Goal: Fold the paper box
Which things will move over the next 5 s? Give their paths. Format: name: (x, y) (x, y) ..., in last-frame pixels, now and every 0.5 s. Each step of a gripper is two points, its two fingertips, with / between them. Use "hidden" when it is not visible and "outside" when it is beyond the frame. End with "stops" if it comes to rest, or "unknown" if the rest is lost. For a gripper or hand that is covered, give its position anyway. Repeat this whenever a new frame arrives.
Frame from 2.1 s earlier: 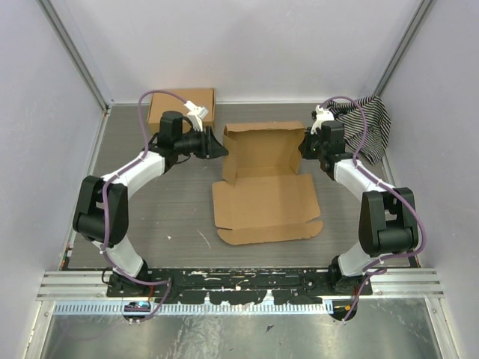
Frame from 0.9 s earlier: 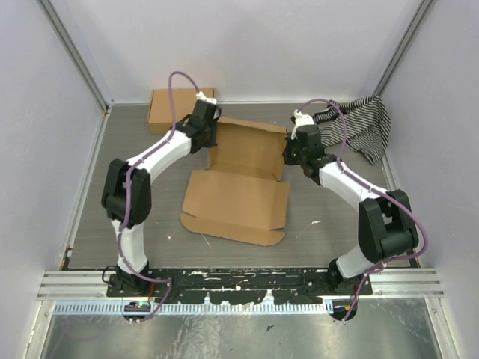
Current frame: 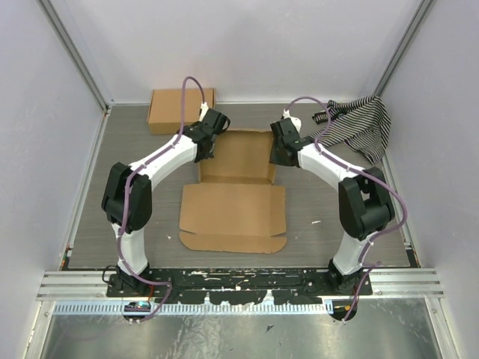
brown cardboard box with hinged lid: (234, 191) (237, 194) (242, 211) (242, 211) (242, 211) (242, 211) (240, 211) (226, 215) stops
robot's left gripper: (198, 153)/(198, 153) (199, 152)/(199, 152) (181, 167)/(200, 170) (193, 160)/(208, 160) (198, 170)/(213, 170) (200, 178)/(211, 179) (205, 181)/(209, 182) (200, 177)/(200, 177) (198, 171)/(204, 174) (203, 166)/(209, 168) (205, 168)/(205, 168)
robot's right gripper: (275, 160)/(281, 161) (275, 165)/(276, 165) (276, 180)/(289, 181) (258, 135)/(269, 132) (262, 144)/(271, 142) (261, 139)/(270, 137) (262, 145)/(270, 143) stops

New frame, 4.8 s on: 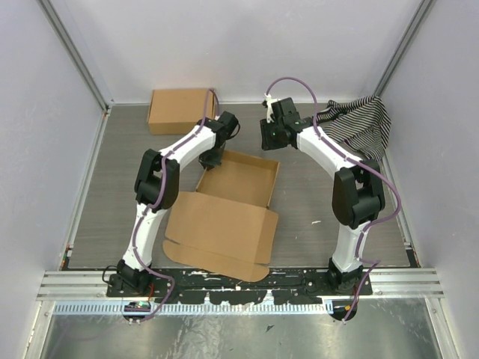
brown cardboard box with hinged lid: (226, 216) (226, 217) (226, 217) (226, 216) (222, 212) (220, 210) (221, 214) (221, 212) (227, 186) (240, 185) (244, 176)
robot's left gripper: (206, 168)/(206, 168) (200, 164)/(213, 170) (176, 148)/(192, 149) (165, 160)/(183, 160) (163, 166)/(180, 166) (171, 166)/(188, 166) (171, 173)/(188, 171) (164, 177)/(182, 175) (165, 180)/(181, 178) (177, 181)/(191, 179) (184, 188)/(197, 187)
robot's right gripper: (263, 147)/(270, 146) (262, 147)/(270, 146) (240, 140)/(250, 135) (229, 156)/(238, 150) (243, 160)/(245, 160) (266, 197)/(278, 197) (247, 172)/(258, 168) (251, 187)/(262, 178) (269, 192)/(270, 192) (283, 209)/(284, 210) (280, 193)/(281, 193)

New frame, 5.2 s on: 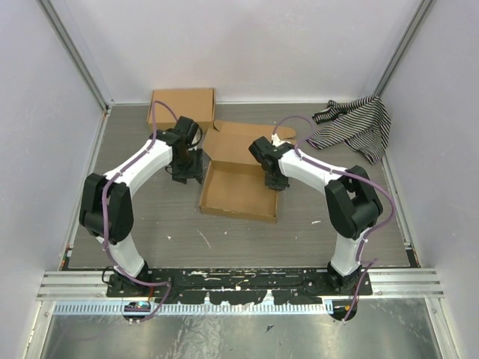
brown cardboard box with hinged lid: (243, 171) (243, 170) (245, 170) (248, 170) (253, 169) (253, 169) (250, 169) (249, 171) (248, 170) (250, 160) (252, 152)
robot's left gripper: (187, 182)/(200, 181) (199, 178)/(211, 177) (206, 179)/(206, 179) (209, 180)/(210, 180) (182, 131)/(198, 127) (194, 144)/(206, 140) (208, 148)/(218, 145) (216, 147)/(216, 147) (215, 143)/(215, 143) (218, 134)/(218, 134) (218, 130)/(218, 130)
robot's right gripper: (279, 189)/(280, 189) (278, 186)/(280, 186) (281, 183)/(281, 183) (284, 186)/(296, 188) (308, 138)/(328, 145) (287, 148)/(303, 154) (289, 149)/(295, 151) (288, 147)/(292, 148) (289, 148)/(295, 150) (291, 140)/(298, 141) (298, 128)/(298, 128)

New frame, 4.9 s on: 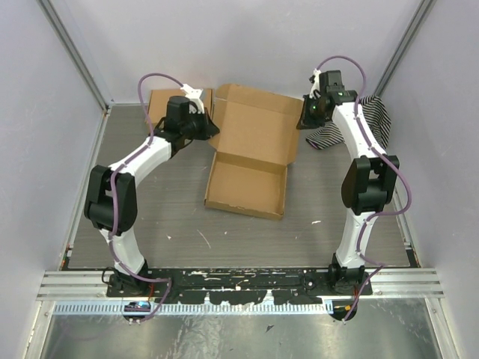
brown cardboard box with hinged lid: (252, 151) (251, 159) (259, 157) (261, 156) (260, 157) (258, 160) stops
robot's left gripper: (218, 130)/(218, 130) (206, 130)/(217, 130) (199, 96)/(213, 98) (198, 122)/(212, 124) (200, 126)/(213, 127) (213, 129)/(214, 129) (216, 126)/(216, 126) (217, 124)/(217, 124) stops
robot's right gripper: (297, 128)/(297, 128) (301, 137)/(301, 137) (303, 129)/(303, 129) (304, 128)/(304, 128) (303, 128)/(303, 128) (301, 132)/(301, 132) (298, 129)/(302, 129) (301, 131)/(315, 129) (306, 129)/(318, 128) (301, 136)/(311, 135) (304, 139)/(304, 139)

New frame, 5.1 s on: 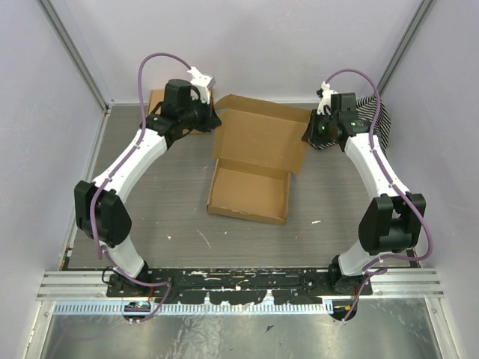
brown cardboard box with hinged lid: (256, 158) (263, 141) (265, 142) (265, 149) (265, 151) (265, 151) (265, 151) (264, 150) (265, 158) (265, 168) (265, 172)
robot's left gripper: (221, 122)/(221, 122) (226, 110)/(226, 110) (229, 113)/(230, 113) (222, 139)/(225, 139) (208, 133)/(221, 133) (213, 123)/(226, 123) (220, 124)/(227, 124) (230, 128)/(231, 128) (225, 142)/(228, 142) (199, 155)/(209, 155) (198, 149)/(212, 148)
robot's right gripper: (304, 139)/(304, 139) (307, 119)/(307, 119) (305, 120)/(305, 120) (306, 130)/(306, 130) (310, 135)/(310, 135) (308, 135)/(309, 135) (307, 134)/(308, 135) (306, 133)/(307, 133) (305, 139)/(305, 139) (302, 162)/(313, 165) (315, 160)/(336, 166)

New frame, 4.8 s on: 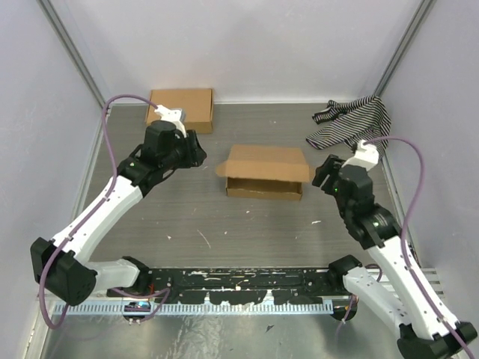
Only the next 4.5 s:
brown cardboard box with hinged lid: (265, 171) (264, 175) (264, 174) (263, 162) (261, 154) stops
robot's left gripper: (193, 154)/(206, 154) (214, 155)/(226, 154) (220, 180)/(232, 179) (228, 162)/(239, 162) (211, 142)/(226, 139) (203, 161)/(219, 158) (209, 163)/(226, 162) (214, 168)/(231, 168) (218, 170)/(233, 170) (220, 175)/(231, 175)
robot's right gripper: (317, 169)/(336, 174) (298, 166)/(316, 171) (292, 182)/(308, 186) (286, 163)/(299, 166) (286, 150)/(305, 156) (292, 172)/(311, 178) (288, 172)/(305, 176) (284, 175)/(300, 179) (280, 177)/(294, 179) (283, 180)/(291, 182)

